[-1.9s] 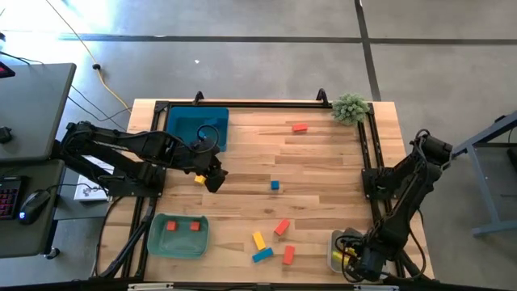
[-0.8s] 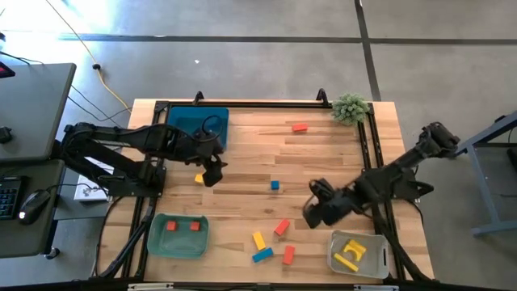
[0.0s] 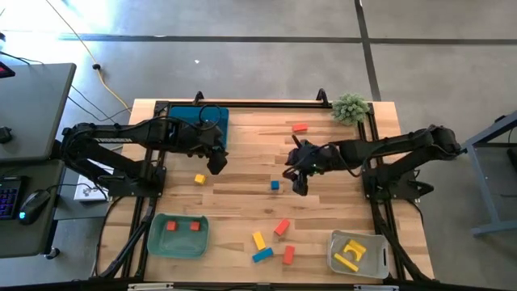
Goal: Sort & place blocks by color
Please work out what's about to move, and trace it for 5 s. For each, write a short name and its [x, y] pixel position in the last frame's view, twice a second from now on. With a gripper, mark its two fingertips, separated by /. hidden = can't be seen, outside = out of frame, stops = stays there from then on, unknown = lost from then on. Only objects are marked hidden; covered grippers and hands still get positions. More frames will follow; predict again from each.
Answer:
blue cube: [275, 185] [275, 185] [275, 185] [274, 185] [274, 184] [269, 167] [261, 152] [261, 144] [265, 144] stops
robot's left gripper: [222, 145]/[228, 154] [222, 143]/[228, 152] [222, 143]/[228, 152] [222, 143]/[228, 152] [222, 143]/[229, 151] [224, 138]/[232, 142] [235, 129]/[243, 131] [250, 138]/[257, 140] [257, 142]/[265, 144] [261, 142]/[268, 144] [263, 142]/[267, 144]
robot's right gripper: [283, 176]/[285, 165] [280, 176]/[280, 163] [278, 188]/[277, 176] [276, 192]/[275, 181] [275, 189]/[275, 185] [270, 172]/[270, 167] [259, 154]/[259, 148] [260, 146]/[261, 140] stops

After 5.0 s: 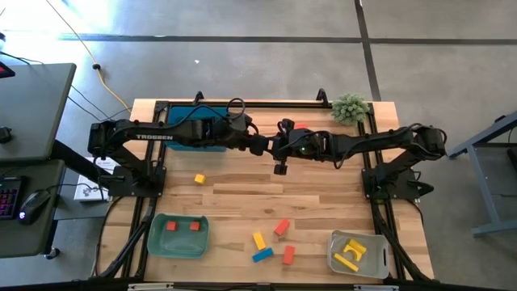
blue cube: [267, 145] hidden hidden hidden hidden hidden hidden hidden [209, 134] [209, 134] hidden
red rectangular block: [282, 227] [282, 227] [282, 227] [282, 227] [282, 227] [282, 227] [282, 227] [282, 227] [282, 227] [282, 227] [270, 209]
robot's left gripper: [263, 142]/[267, 144] [252, 142]/[256, 144] [226, 134]/[230, 137] [207, 128]/[211, 131] [203, 129]/[208, 135] [201, 126]/[208, 134] [211, 141]/[218, 148] [217, 161]/[224, 168] [216, 177]/[224, 184] [216, 177]/[224, 184] [217, 166]/[225, 173]
robot's right gripper: [262, 148]/[263, 142] [261, 151]/[264, 137] [262, 149]/[266, 135] [261, 152]/[266, 140] [261, 170]/[263, 158] [276, 199]/[275, 186] [289, 216]/[284, 202] [291, 228]/[282, 216] [291, 229]/[281, 219] [287, 227]/[283, 222] [282, 223]/[279, 219]

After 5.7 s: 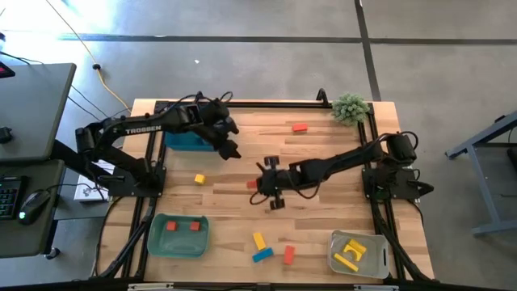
red rectangular block: [254, 184] [253, 167] [251, 150] [249, 144] [243, 150] [225, 169] [201, 198] [188, 220] [187, 226] hidden hidden
robot's left gripper: [236, 153]/[240, 158] [245, 144]/[248, 149] [245, 142]/[249, 147] [245, 143]/[248, 147] [244, 148]/[246, 151] [224, 164]/[227, 168] [194, 196]/[197, 200] [179, 219]/[183, 224] [180, 223]/[182, 229] stops
robot's right gripper: [260, 186]/[260, 181] [254, 157]/[255, 152] [253, 151]/[254, 145] [250, 148]/[252, 143] [248, 155]/[251, 145] [247, 171]/[250, 160] [246, 186]/[248, 175] [244, 200]/[245, 189] [245, 210]/[248, 201] [246, 209]/[252, 201] [252, 223]/[260, 218]

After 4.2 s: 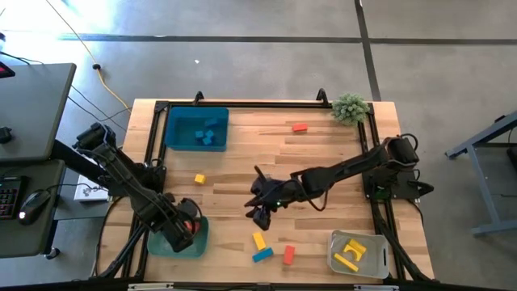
robot's right gripper: [246, 215]/[250, 206] [249, 210]/[255, 203] [254, 231]/[262, 226] [248, 243]/[256, 238] [247, 242]/[255, 237] [257, 245]/[265, 240] [255, 241]/[263, 236] [251, 248]/[259, 242] [257, 244]/[265, 238] [270, 221]/[276, 216] [275, 220]/[278, 217]

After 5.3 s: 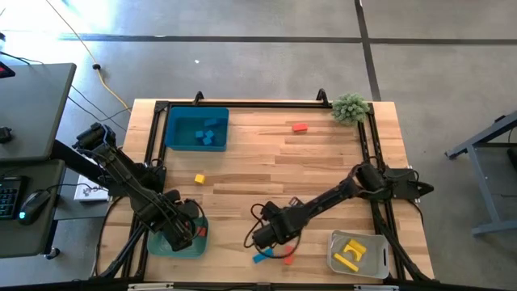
yellow rectangular block: hidden hidden hidden [351, 247] [358, 247] [357, 247] [356, 247] [354, 247] hidden hidden [355, 259]
robot's left gripper: [184, 217]/[187, 229] [189, 211]/[194, 222] [201, 203]/[207, 212] [238, 206]/[242, 216] [244, 197]/[248, 206] [248, 197]/[252, 205] [252, 197]/[255, 205] [248, 209]/[251, 217] [239, 213]/[242, 222] [230, 200]/[234, 209] [217, 188]/[222, 197]
robot's right gripper: [279, 222]/[282, 218] [303, 220]/[307, 216] [313, 235]/[317, 232] [329, 251]/[333, 248] [344, 262]/[348, 259] [345, 256]/[349, 254] [350, 253]/[355, 249] [348, 255]/[357, 249] [337, 255]/[347, 248] [314, 238]/[322, 229] [292, 242]/[290, 229]

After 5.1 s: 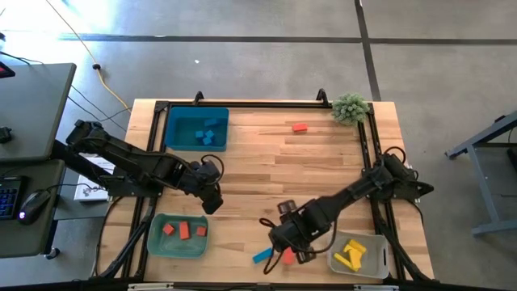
red rectangular block: [288, 255] hidden hidden hidden hidden hidden hidden [254, 200] [255, 189] [256, 174] [257, 160]
robot's left gripper: [215, 187]/[221, 196] [213, 189]/[219, 198] [213, 189]/[219, 198] [213, 189]/[219, 198] [213, 190]/[218, 199] [212, 194]/[216, 204] [218, 184]/[222, 193] [221, 169]/[225, 176] [226, 158]/[231, 163] [226, 150]/[233, 154] [235, 155]/[240, 157]
robot's right gripper: [291, 243]/[286, 230] [293, 250]/[283, 243] [293, 256]/[283, 249] [294, 255]/[285, 248] [291, 253]/[286, 249] [284, 250]/[281, 244] [264, 239]/[264, 233] [261, 210]/[262, 204] [263, 188]/[263, 182] [265, 171]/[266, 165] [264, 162]/[265, 156]

